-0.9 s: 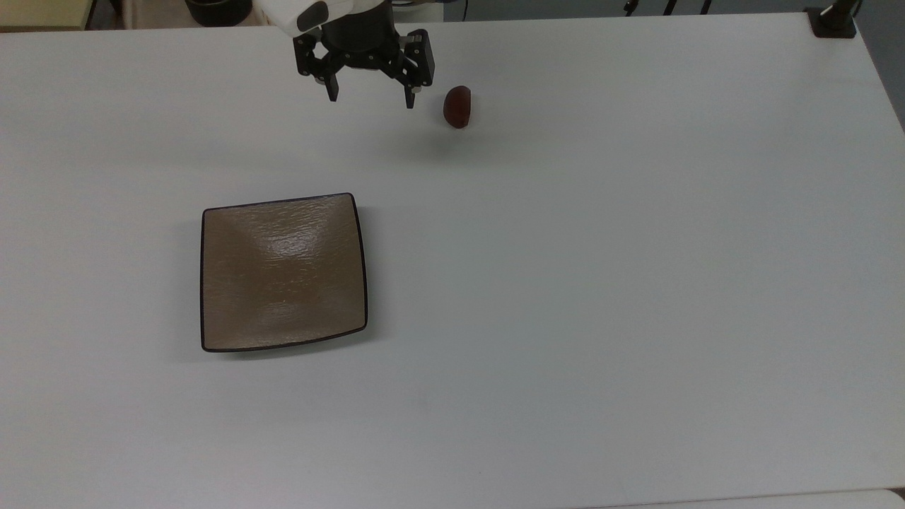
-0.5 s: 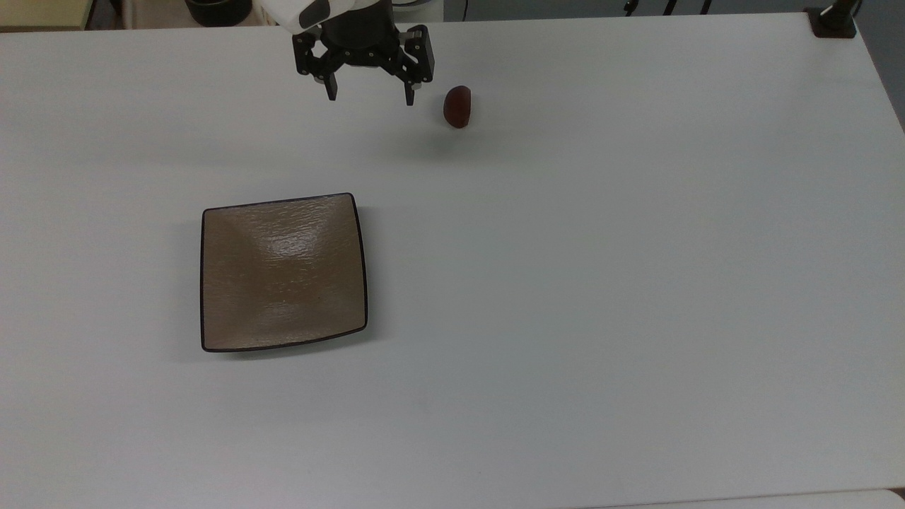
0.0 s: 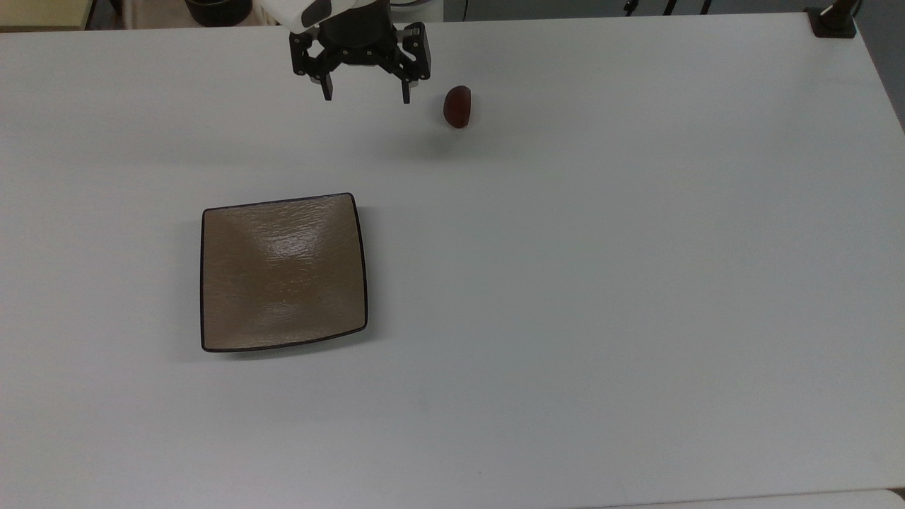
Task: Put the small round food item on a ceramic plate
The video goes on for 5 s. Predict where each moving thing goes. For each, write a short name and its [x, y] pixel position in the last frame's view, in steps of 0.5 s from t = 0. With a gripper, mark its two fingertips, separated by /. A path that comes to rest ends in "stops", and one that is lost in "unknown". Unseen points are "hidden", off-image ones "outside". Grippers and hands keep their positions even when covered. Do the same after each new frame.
small reddish-brown oval food item: [457, 107] [457, 107] [457, 107] [457, 107] [457, 107] [457, 107] [461, 110] [449, 122] [402, 179] [351, 229] [267, 281]
gripper: [332, 96]/[403, 97] [340, 95]/[409, 94] [379, 82]/[442, 76] [401, 92]/[459, 85] [417, 99]/[472, 89] [434, 118]/[486, 106] [452, 119]/[471, 114] [440, 130]/[457, 127] [398, 182]/[419, 181] [340, 244]/[362, 244] [294, 254]/[354, 255]

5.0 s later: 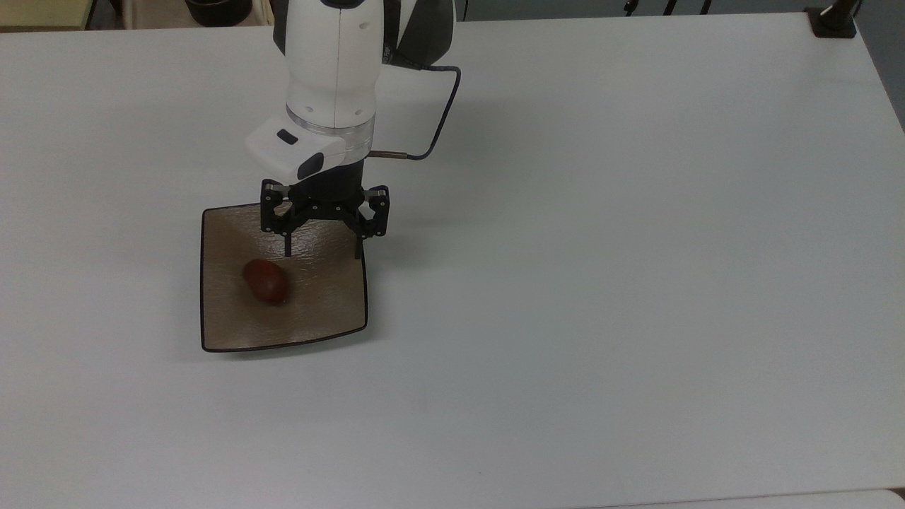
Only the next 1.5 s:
gripper: [293, 254]/[354, 255] [287, 237]/[357, 247] [321, 154]/[390, 165] [343, 83]/[413, 89]

